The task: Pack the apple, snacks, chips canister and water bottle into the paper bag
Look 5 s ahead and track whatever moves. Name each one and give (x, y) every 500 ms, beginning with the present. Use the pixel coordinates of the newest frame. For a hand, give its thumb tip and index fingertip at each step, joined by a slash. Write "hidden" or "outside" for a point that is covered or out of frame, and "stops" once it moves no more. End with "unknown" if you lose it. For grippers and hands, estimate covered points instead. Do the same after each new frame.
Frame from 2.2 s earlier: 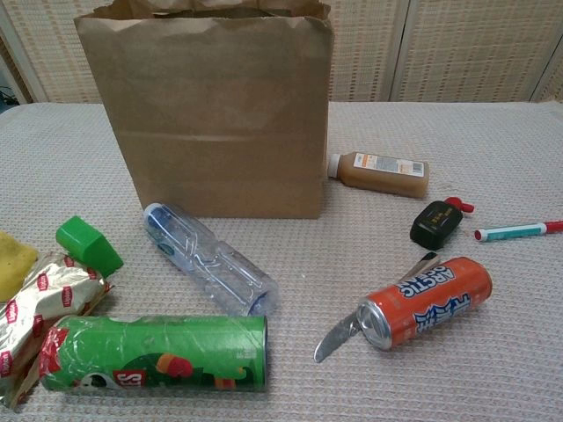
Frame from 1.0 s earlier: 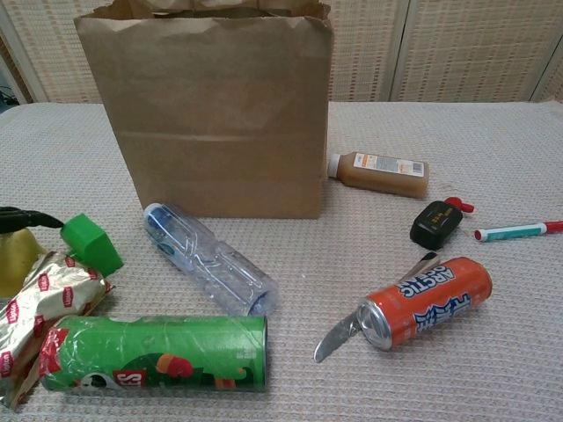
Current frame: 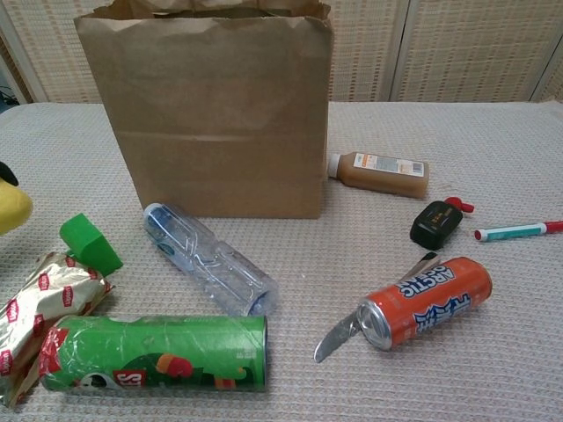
yellow fruit: (7, 207) hidden hidden (187, 9) hidden hidden hidden hidden hidden hidden hidden
black and silver robot hand: (0, 234)/(16, 184) outside outside (172, 23)/(211, 0) (160, 5)/(215, 0) outside outside outside (14, 274)/(75, 202) (57, 250)/(125, 186) (7, 246)/(74, 174)

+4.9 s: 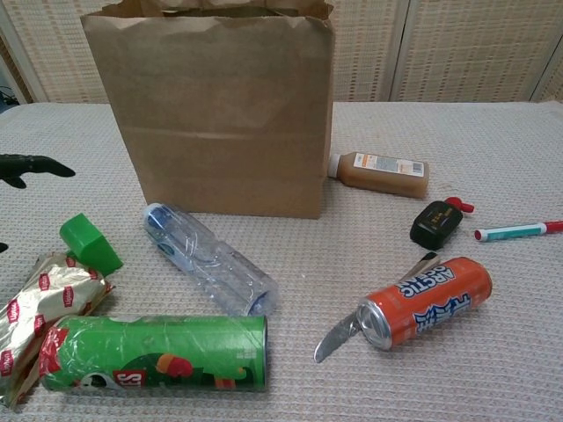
gold Lipton foil packet: (40, 321) (40, 321) (40, 321) (48, 323) (51, 322) (53, 306) (48, 255) (19, 124) hidden hidden (238, 12)
green toy block: (91, 245) (91, 245) (91, 245) (91, 244) (91, 243) (89, 232) (87, 220) stops
black and silver robot hand: (7, 246)/(74, 174) outside (0, 369)/(2, 277) (0, 382)/(33, 293) (0, 374)/(53, 280) (7, 353)/(69, 277) (5, 296)/(51, 233) outside outside outside (212, 13)/(264, 0)

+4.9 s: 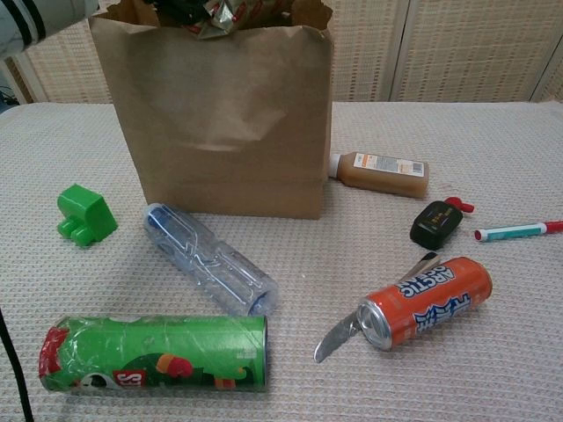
green toy block: (87, 215) (87, 215) (87, 215) (87, 215) (87, 215) (87, 215) (76, 214) (12, 116) hidden hidden (216, 12)
black and silver robot hand: (209, 16)/(259, 0) (224, 2)/(281, 0) outside (0, 158)/(24, 94) (50, 234)/(110, 175) (91, 244)/(147, 193) (78, 234)/(106, 215) (25, 136)/(42, 112) outside outside (245, 27)/(277, 0)

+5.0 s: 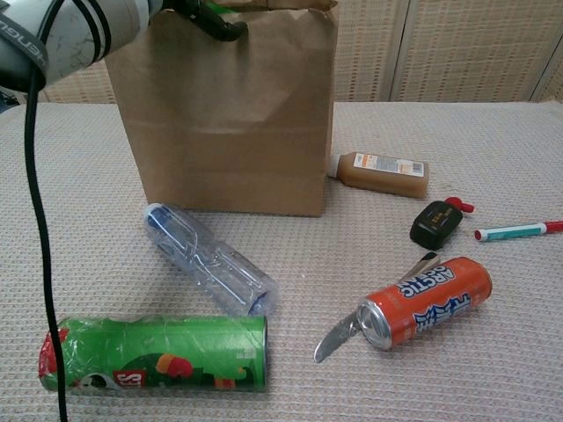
green Pringles canister: (154, 353) (154, 353) (154, 353) (154, 353) (154, 353) (154, 353) (154, 353) (141, 352) (138, 297) (69, 141) (32, 5)
clear plastic water bottle: (211, 262) (211, 262) (211, 262) (211, 262) (211, 262) (211, 262) (211, 262) (212, 260) (204, 237) (201, 243) (201, 242)
black and silver robot hand: (245, 27)/(277, 0) (157, 2)/(211, 0) outside outside (0, 356)/(2, 257) (9, 409)/(94, 294) (84, 404)/(168, 299) (77, 397)/(157, 308) (91, 337)/(141, 268) (32, 210)/(31, 127) outside

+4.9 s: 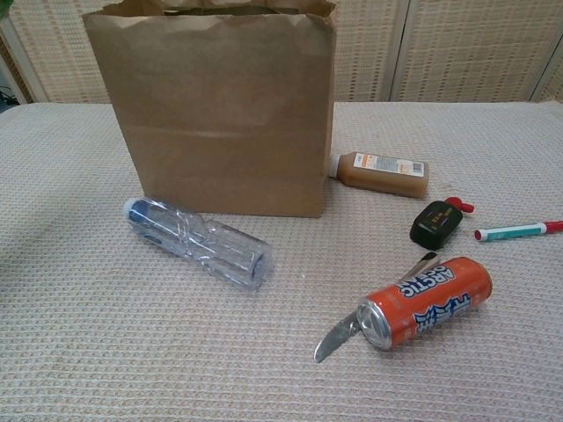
green Pringles canister: (3, 5) (150, 3) (192, 3) (213, 6) (251, 4) (234, 6) (214, 11) (218, 16) (228, 17) (237, 17) (249, 24)
black and silver robot hand: outside (106, 19)/(123, 0) (135, 16)/(163, 0) (148, 3)/(186, 0) outside outside outside (174, 6)/(205, 0) (182, 13)/(217, 0) (190, 11)/(224, 0) outside

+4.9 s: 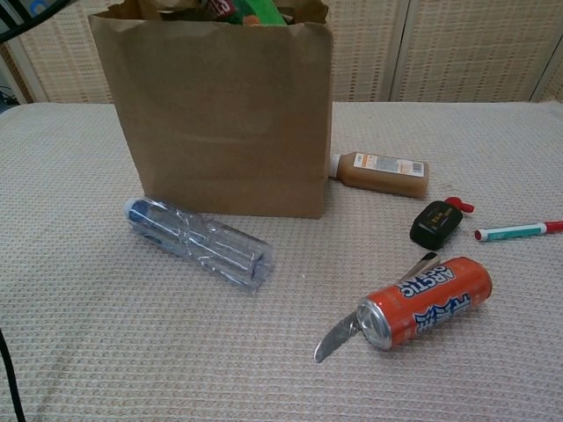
green Pringles canister: (244, 17) (271, 55) (269, 33) (273, 15) (269, 29) (271, 51) hidden hidden hidden hidden hidden
black and silver robot hand: outside (255, 31)/(318, 0) outside outside (236, 6)/(286, 0) (240, 7)/(292, 0) outside outside outside (2, 130)/(15, 60) (37, 239)/(99, 174)

